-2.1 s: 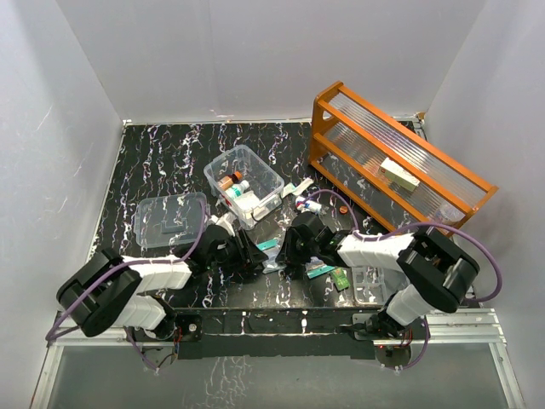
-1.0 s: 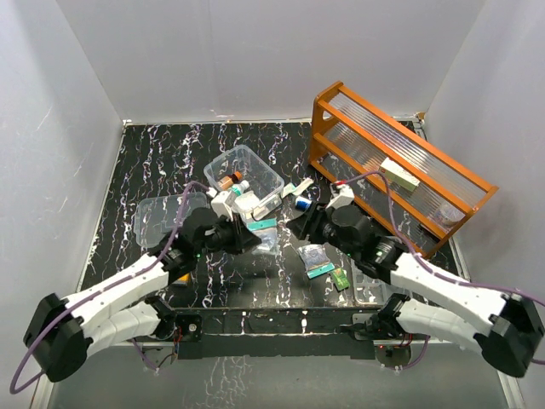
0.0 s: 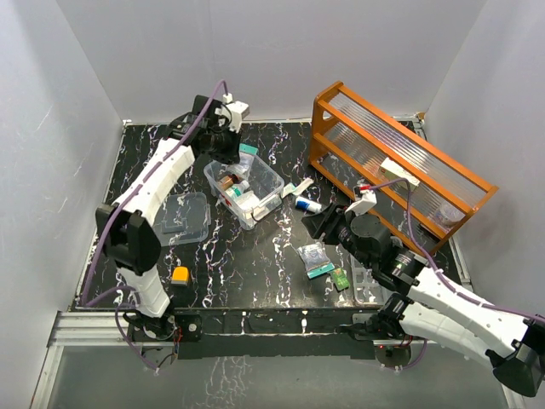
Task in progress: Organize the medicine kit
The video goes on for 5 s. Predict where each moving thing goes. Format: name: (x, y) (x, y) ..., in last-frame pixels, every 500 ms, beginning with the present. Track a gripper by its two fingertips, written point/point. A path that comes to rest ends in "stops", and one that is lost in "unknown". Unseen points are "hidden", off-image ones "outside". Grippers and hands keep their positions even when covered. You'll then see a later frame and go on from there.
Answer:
clear zip bag with teal header: (244, 161) (249, 182) (250, 192) (250, 200) stops
clear zip bag with teal header: (315, 260) (315, 260) (315, 260) (315, 260) (315, 260) (315, 260) (315, 260) (315, 260) (310, 260) (300, 260) (297, 259)
robot's left gripper: (237, 161)/(239, 162) (243, 185)/(245, 186) (248, 200)/(249, 201) (245, 203)/(247, 205) (237, 202)/(242, 209) (236, 187)/(246, 198) (224, 176)/(241, 187) (200, 188)/(221, 195) (205, 191)/(226, 197) stops
robot's right gripper: (304, 218)/(316, 220) (306, 218)/(317, 220) (305, 220)/(317, 222) (304, 221)/(316, 223) (304, 221)/(316, 223) (304, 223)/(317, 225) (303, 241)/(321, 242) (307, 242)/(330, 243) (307, 254)/(327, 252) (297, 260)/(312, 259) (303, 252)/(318, 252)

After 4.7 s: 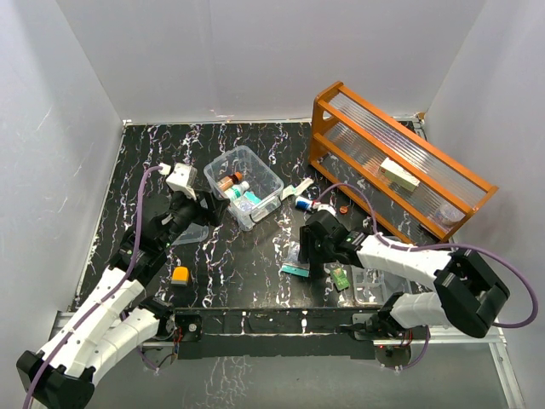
clear zip bag with teal header: (297, 259) (297, 259) (290, 256) (283, 257) (276, 258) (272, 259) (262, 245) (259, 243) (254, 215) (249, 200) (243, 187)
robot's left gripper: (208, 192)/(229, 199) (208, 192)/(230, 199) (209, 192)/(231, 199) (215, 199)/(237, 205) (230, 237)/(247, 237) (247, 249)/(258, 247) (252, 239)/(255, 238) (251, 237)/(253, 237) (249, 207)/(252, 208) (254, 182)/(256, 184) (244, 178)/(246, 180)
robot's right gripper: (299, 258)/(314, 257) (304, 254)/(315, 255) (298, 253)/(301, 253) (295, 252)/(296, 252) (280, 246)/(281, 246) (276, 249)/(277, 248) (266, 237)/(267, 237) (265, 236)/(266, 236) (265, 229)/(279, 229) (286, 220)/(301, 220) (293, 226)/(309, 226)

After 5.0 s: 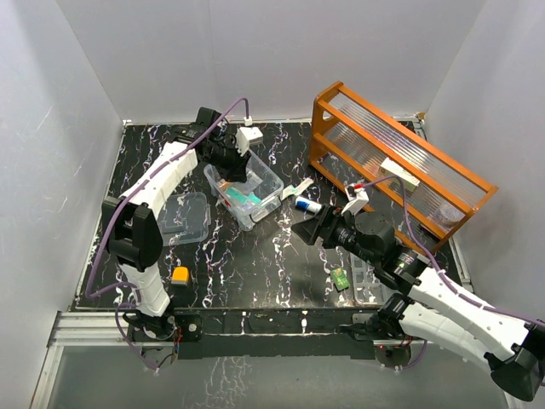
clear zip bag with teal header: (243, 187) (245, 198) (243, 201) (243, 206) stops
robot's left gripper: (245, 178)/(246, 181) (247, 190)/(248, 193) (247, 201)/(248, 203) (245, 205)/(246, 207) (240, 195)/(245, 203) (244, 185)/(252, 197) (239, 191)/(254, 193) (241, 197)/(254, 194) (235, 182)/(249, 179) (205, 204)/(219, 197) (205, 214)/(215, 209)
robot's right gripper: (292, 226)/(309, 226) (293, 227)/(310, 228) (303, 223)/(321, 225) (303, 225)/(322, 227) (303, 225)/(322, 227) (303, 225)/(321, 227) (302, 225)/(321, 227) (304, 223)/(322, 226) (288, 207)/(305, 206) (240, 195)/(255, 188) (240, 205)/(251, 198)

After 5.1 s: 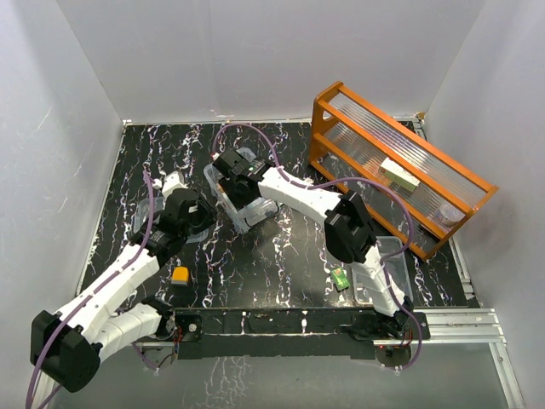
robot's left gripper: (205, 215)/(214, 210) (202, 215)/(211, 210) (206, 215)/(214, 210) (206, 213)/(214, 208) (205, 214)/(213, 209) (198, 210)/(208, 204) (189, 204)/(204, 200) (188, 199)/(206, 197) (190, 203)/(207, 202) stops
robot's right gripper: (241, 205)/(251, 199) (249, 206)/(251, 205) (230, 212)/(232, 212) (227, 213)/(232, 212) (226, 211)/(235, 210) (233, 185)/(248, 183) (300, 192)/(320, 196) (310, 209)/(330, 218) (306, 201)/(322, 214) (307, 199)/(323, 211) (309, 202)/(327, 213)

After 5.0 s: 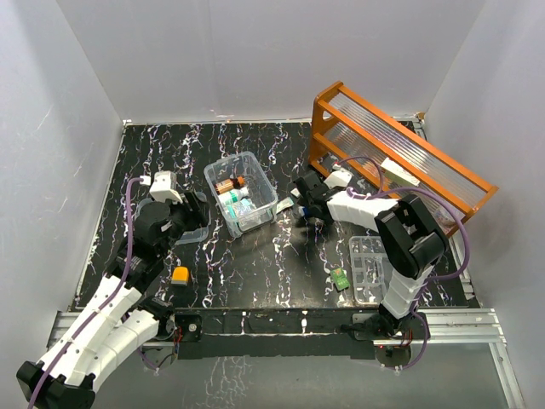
robot's right gripper: (309, 202)/(328, 213) (311, 211)/(328, 216) (307, 212)/(327, 216) (307, 203)/(325, 208) (306, 204)/(324, 208) (309, 210)/(317, 212) (286, 171)/(294, 171) (243, 180)/(250, 176) (246, 185)/(253, 181) (252, 192)/(262, 185) (252, 184)/(261, 179)

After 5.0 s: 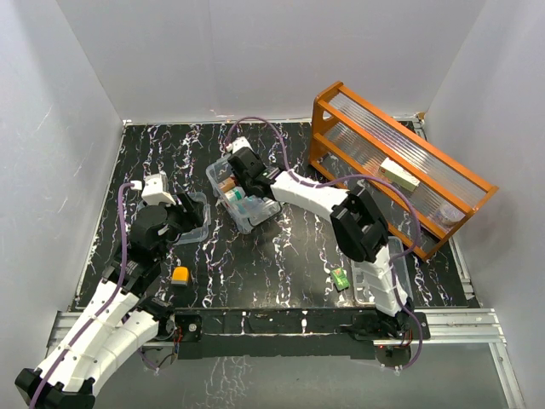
small green box: (340, 279) (340, 279) (340, 279) (340, 279) (340, 279) (338, 280) (335, 283) (333, 284) (333, 284) (332, 283) (329, 282)
clear divided tray: (380, 271) (380, 271) (380, 271) (380, 271) (380, 271) (380, 271) (380, 271) (380, 271) (380, 271) (377, 270) (363, 265)
robot's left gripper: (183, 205)/(201, 202) (185, 205)/(203, 202) (196, 205)/(216, 204) (225, 194)/(237, 194) (229, 196)/(241, 196) (225, 199)/(238, 199) (222, 201)/(235, 201) (220, 202)/(234, 202) stops
robot's right gripper: (252, 186)/(262, 180) (276, 169)/(291, 167) (321, 226)/(341, 227) (315, 240)/(331, 241) (326, 265)/(349, 267) (325, 274)/(342, 276) (322, 277)/(343, 280) (323, 284)/(339, 286) (328, 254)/(354, 261) (345, 251)/(372, 263) (332, 256)/(349, 260)

